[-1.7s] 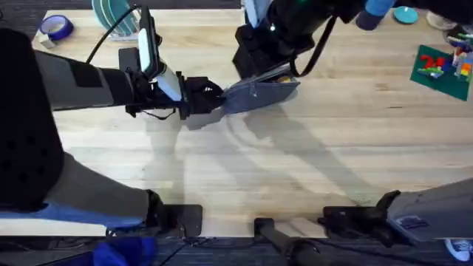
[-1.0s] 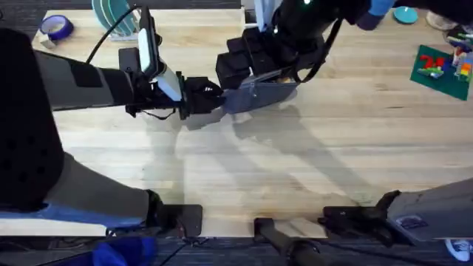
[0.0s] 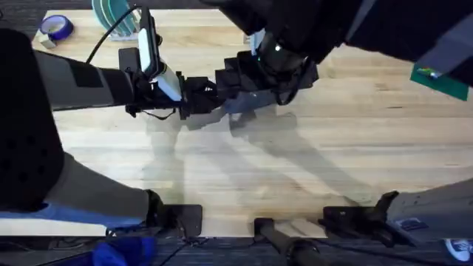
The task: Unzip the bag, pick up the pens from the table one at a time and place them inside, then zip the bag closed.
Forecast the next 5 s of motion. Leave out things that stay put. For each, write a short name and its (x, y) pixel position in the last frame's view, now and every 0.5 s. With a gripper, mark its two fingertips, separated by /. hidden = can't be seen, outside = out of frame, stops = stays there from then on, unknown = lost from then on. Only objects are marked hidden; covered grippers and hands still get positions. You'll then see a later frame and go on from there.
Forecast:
robot's right gripper: (237, 94)/(279, 89) (231, 95)/(269, 91) (239, 89)/(277, 86) (238, 95)/(274, 93) (236, 95)/(272, 92) (234, 96)/(269, 89) stops

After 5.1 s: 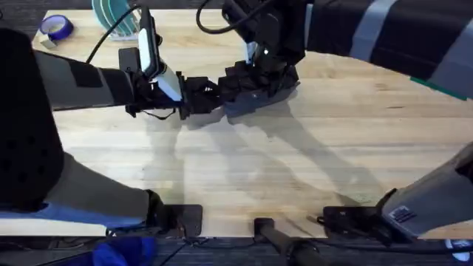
robot's right gripper: (235, 98)/(267, 92) (251, 95)/(251, 95) (251, 95)/(252, 95) (253, 92)/(254, 92) (255, 87)/(255, 87) (263, 84)/(263, 84) (271, 83)/(271, 83) (282, 81)/(282, 81) (292, 77)/(292, 77) (301, 80)/(301, 80) (309, 78)/(309, 78)

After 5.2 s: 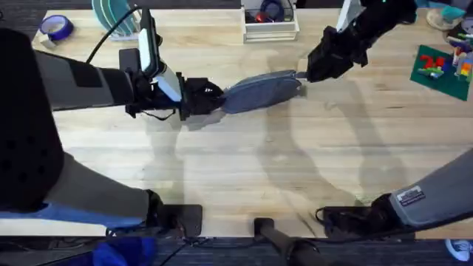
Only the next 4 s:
robot's left gripper: (225, 97)/(225, 97) (225, 97)/(225, 97) (225, 97)/(225, 97) (225, 97)/(225, 97) (225, 97)/(225, 97) (221, 86)/(228, 113) (214, 83)/(225, 105) (193, 78)/(212, 97) (170, 88)/(198, 109)
robot's right gripper: (311, 78)/(311, 78) (315, 80)/(315, 80) (331, 79)/(331, 79) (332, 84)/(332, 84) (317, 80)/(347, 89) (317, 80)/(347, 89) (320, 77)/(351, 85) (327, 71)/(364, 73) (344, 71)/(391, 68)

